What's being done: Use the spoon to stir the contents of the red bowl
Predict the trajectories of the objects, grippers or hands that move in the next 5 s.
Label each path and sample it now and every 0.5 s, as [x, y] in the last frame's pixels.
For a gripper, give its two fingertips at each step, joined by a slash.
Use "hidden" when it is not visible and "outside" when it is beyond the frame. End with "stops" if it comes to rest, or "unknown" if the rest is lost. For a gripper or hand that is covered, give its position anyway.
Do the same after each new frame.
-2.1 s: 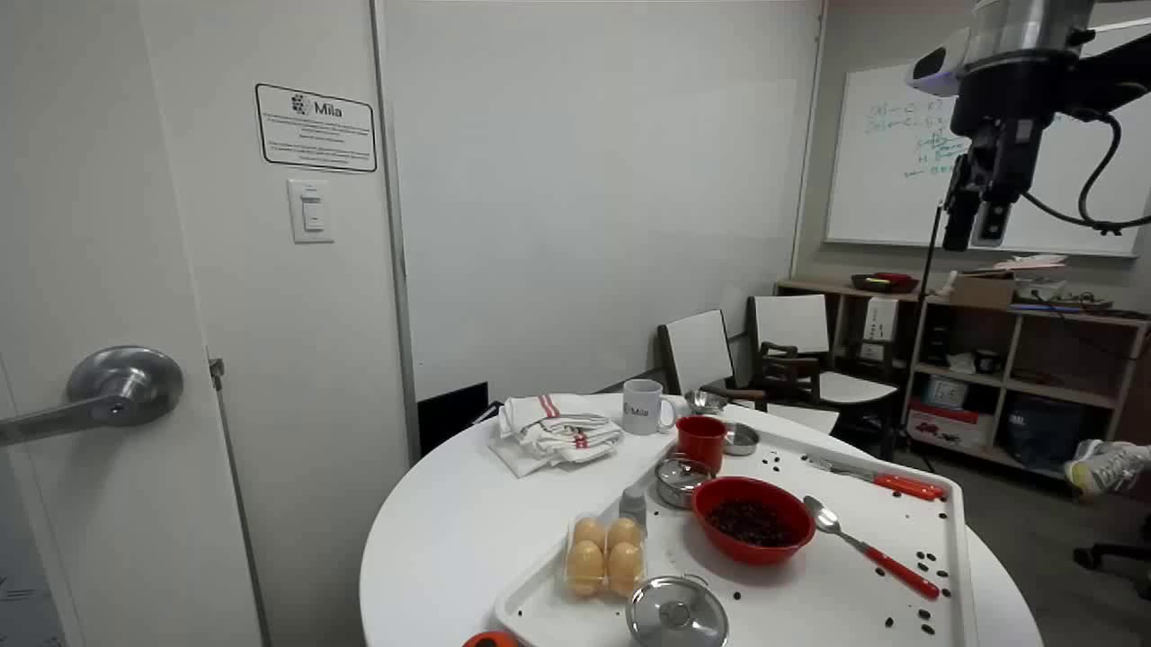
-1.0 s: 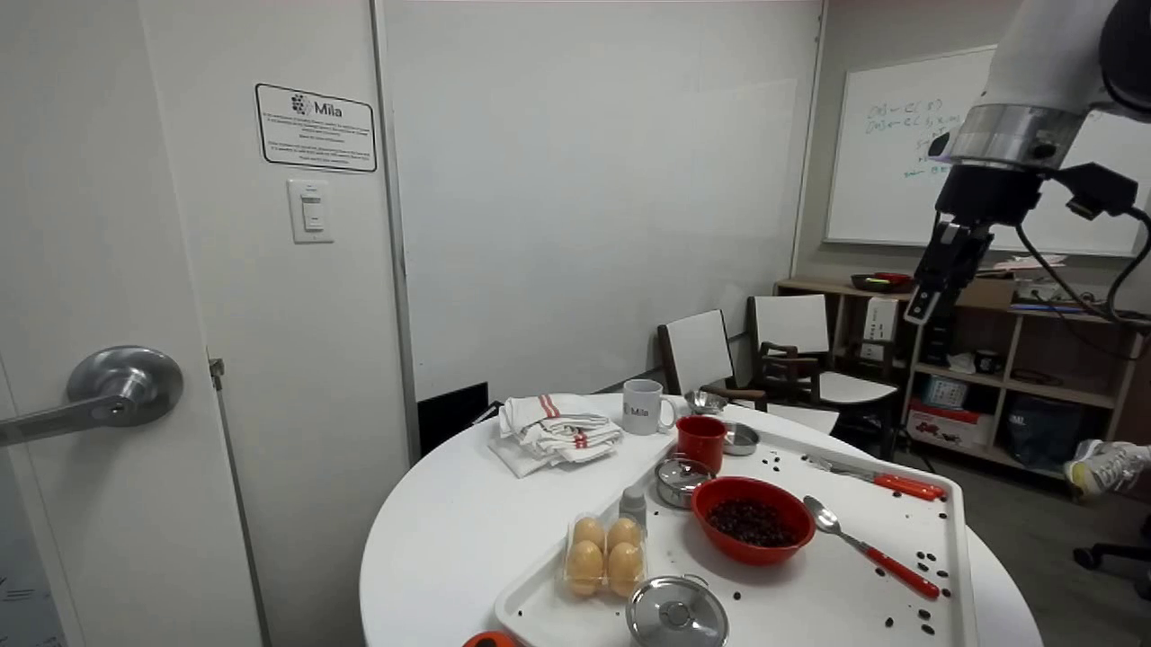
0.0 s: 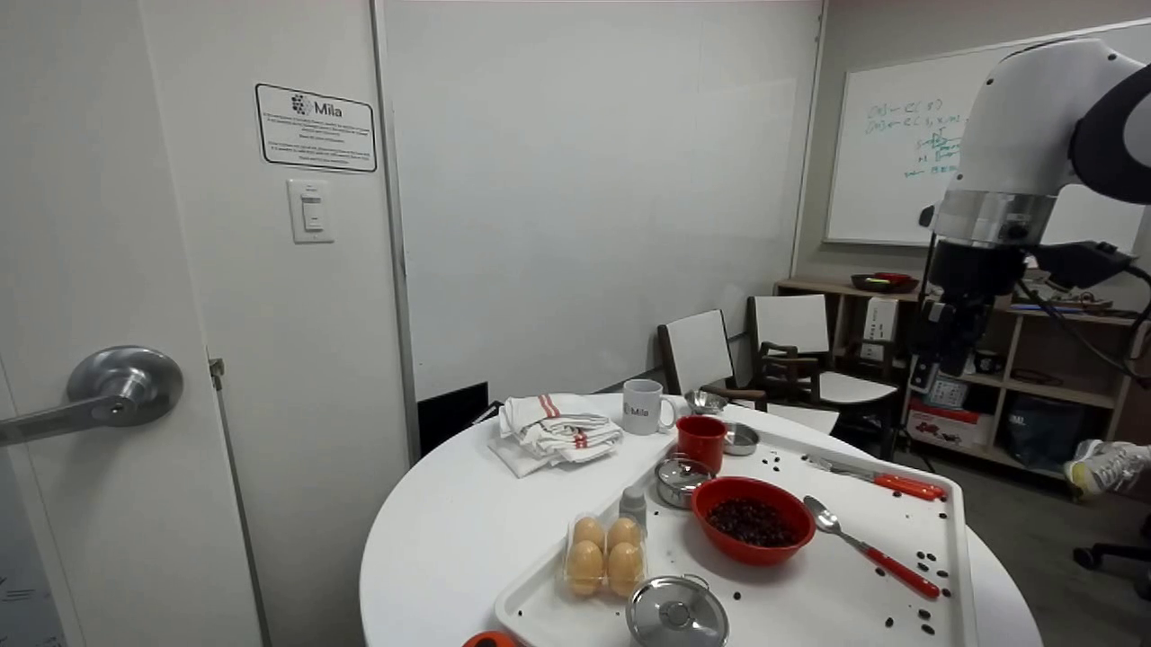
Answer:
gripper: [944, 374]/[915, 390] [929, 398]/[900, 416] [903, 462]/[873, 479] [893, 529]/[852, 542] [874, 549]/[828, 554] [895, 551]/[850, 560] [876, 542]/[826, 548] [903, 550]/[854, 565] [934, 558]/[891, 581] stops

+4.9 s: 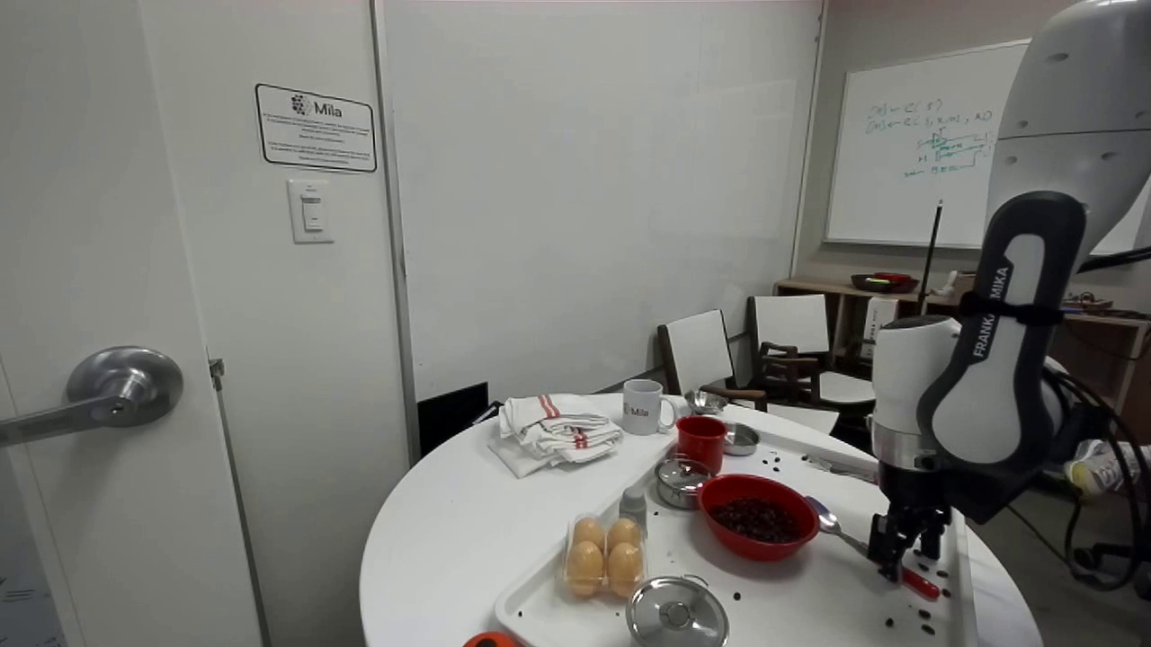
gripper: [926, 558]/[892, 585] [922, 555]/[891, 583] [923, 561]/[893, 589] [921, 565]/[890, 593] [923, 568]/[893, 596] [920, 568]/[890, 596] [915, 573]/[886, 602] [915, 572]/[885, 600] [915, 572]/[885, 600] [904, 581]/[887, 597] [902, 584]/[890, 594]

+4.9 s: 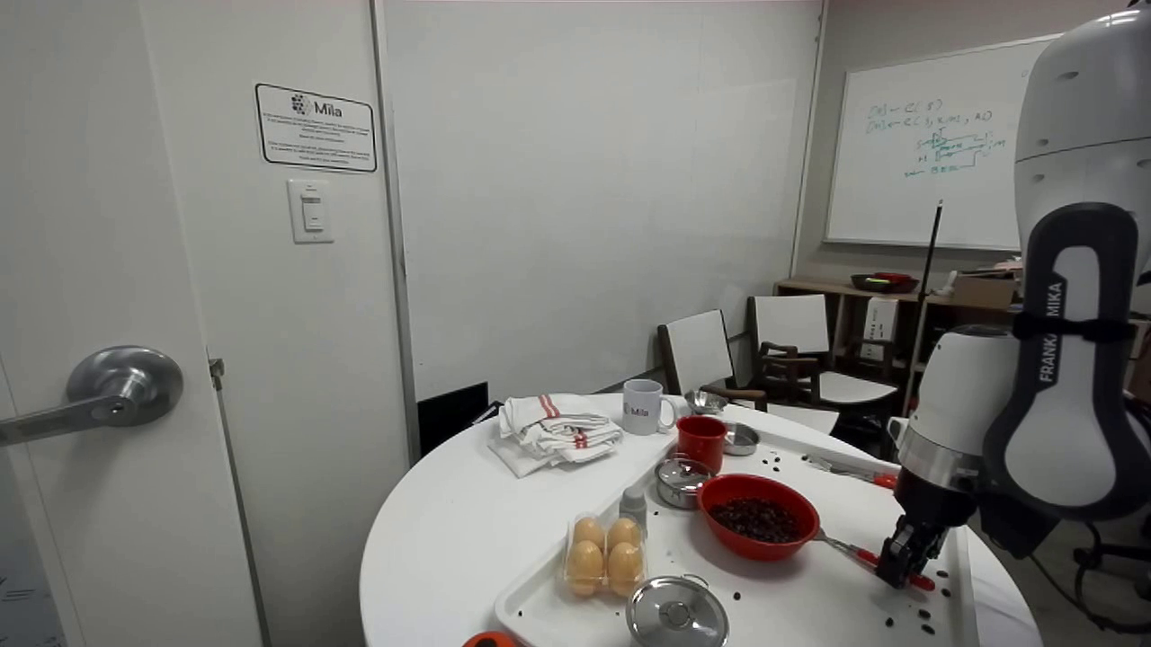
red-handled spoon: [860, 552] [860, 553] [860, 554] [859, 552] [858, 551] [855, 524] [847, 481] [815, 450] [782, 433] [764, 444] [753, 451]
gripper: [900, 586]/[892, 593] [909, 575]/[885, 596] [914, 566]/[885, 595] [917, 575]/[903, 599] [921, 580]/[918, 589] [913, 553]/[910, 561] [911, 510]/[907, 516] [878, 462]/[874, 470] [844, 442]/[840, 451] [825, 456]/[821, 464] [809, 480]/[799, 485]

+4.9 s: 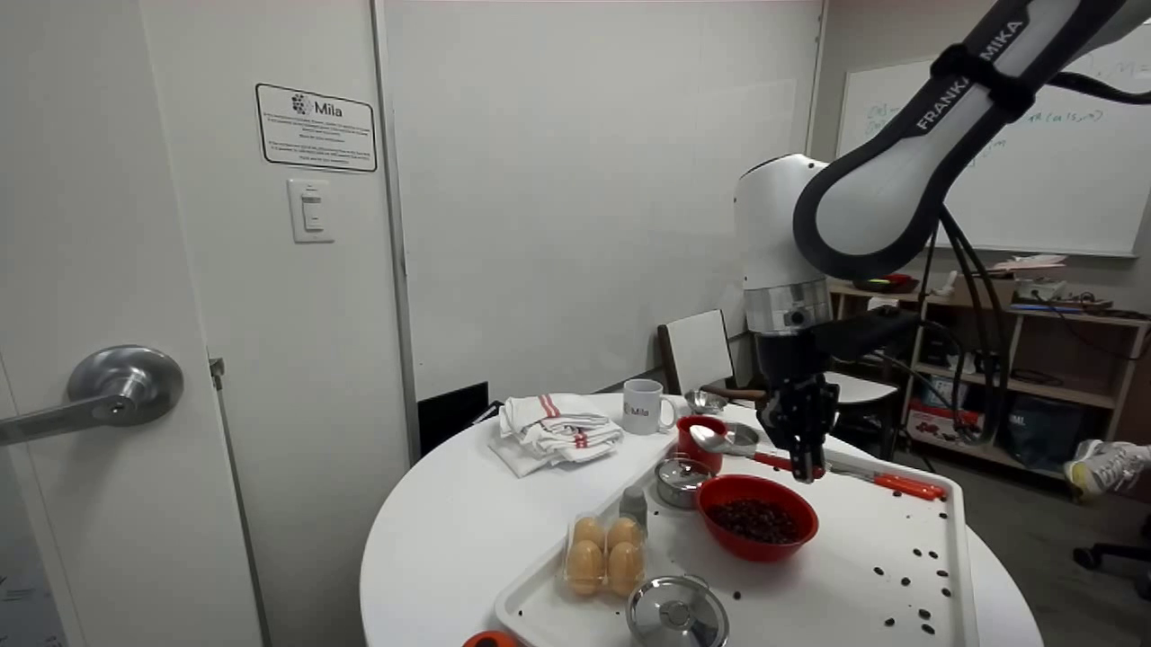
red-handled spoon: [752, 453] [755, 446] [763, 429] [772, 425] [773, 426] [777, 439] [795, 448] [753, 453] [726, 459] [736, 466] [745, 477]
gripper: [812, 474]/[803, 480] [806, 489]/[792, 490] [777, 449]/[761, 447] [807, 451]/[790, 452] [793, 453]/[776, 452] [788, 450]/[770, 447] [826, 438]/[806, 436] [766, 435]/[748, 433] [736, 429]/[719, 427] [748, 417]/[732, 415] [754, 453]/[738, 451]

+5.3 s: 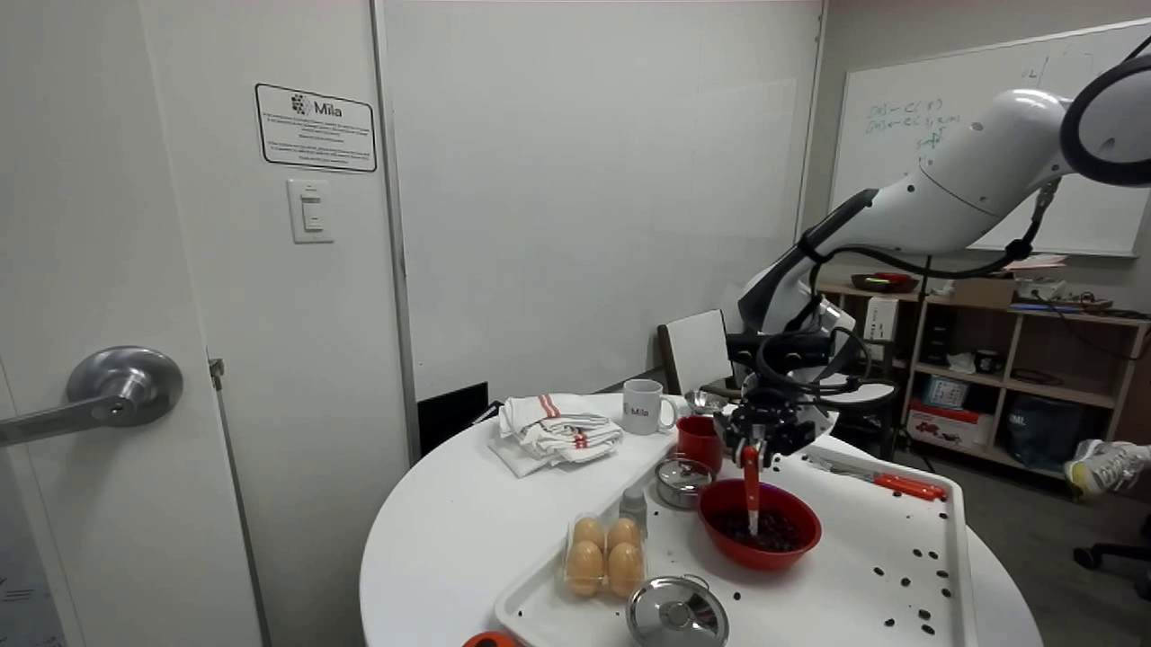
red-handled spoon: [752, 491] [764, 479] [763, 469] [767, 463] [766, 460] [734, 462] [732, 485] [772, 484] [804, 462] [805, 438] [796, 431]
gripper: [763, 472]/[746, 470] [776, 457]/[761, 454] [775, 446]/[760, 443] [778, 438]/[764, 434] [779, 433]/[765, 428] [743, 437]/[729, 433] [746, 465]/[730, 461] [792, 468]/[776, 463] [835, 439]/[818, 433] [835, 416]/[818, 409] [826, 411]/[810, 405]

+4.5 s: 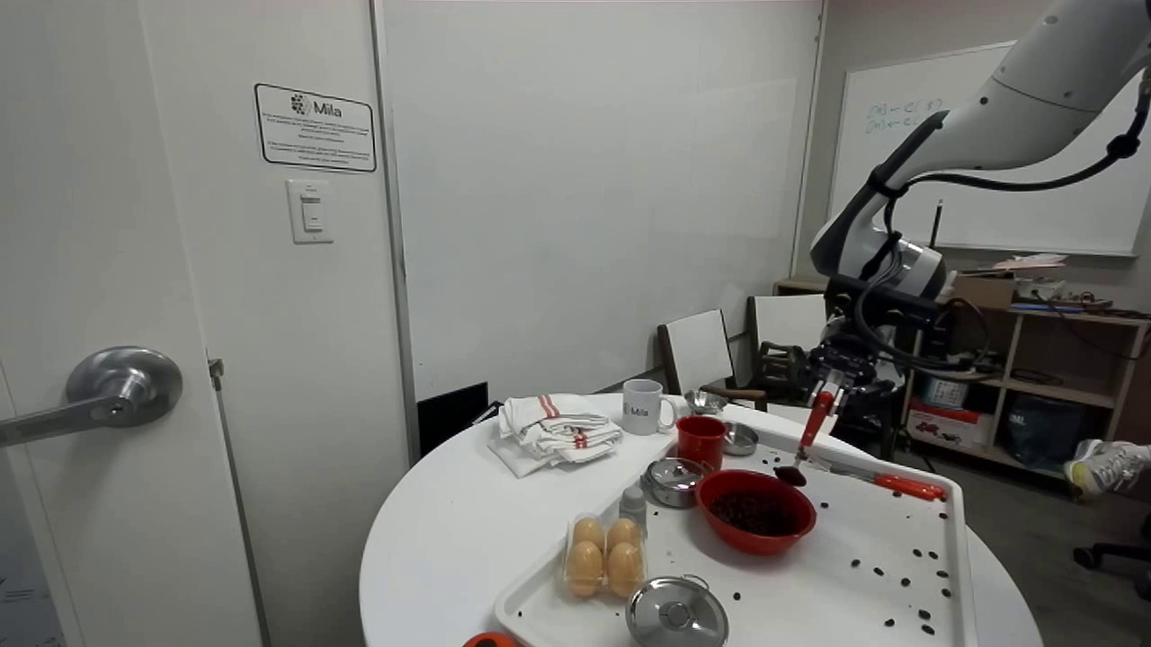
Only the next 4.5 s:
red-handled spoon: [806, 439] [796, 431] [786, 428] [778, 439] [778, 452] [767, 455] [749, 453] [732, 447] [736, 451] [750, 474]
gripper: [835, 417]/[819, 410] [827, 412]/[810, 406] [807, 398]/[790, 393] [793, 411]/[776, 407] [799, 428]/[782, 425] [788, 438]/[772, 434] [757, 428]/[743, 425] [733, 419]/[719, 417] [739, 424]/[726, 422] [756, 446]/[742, 444]

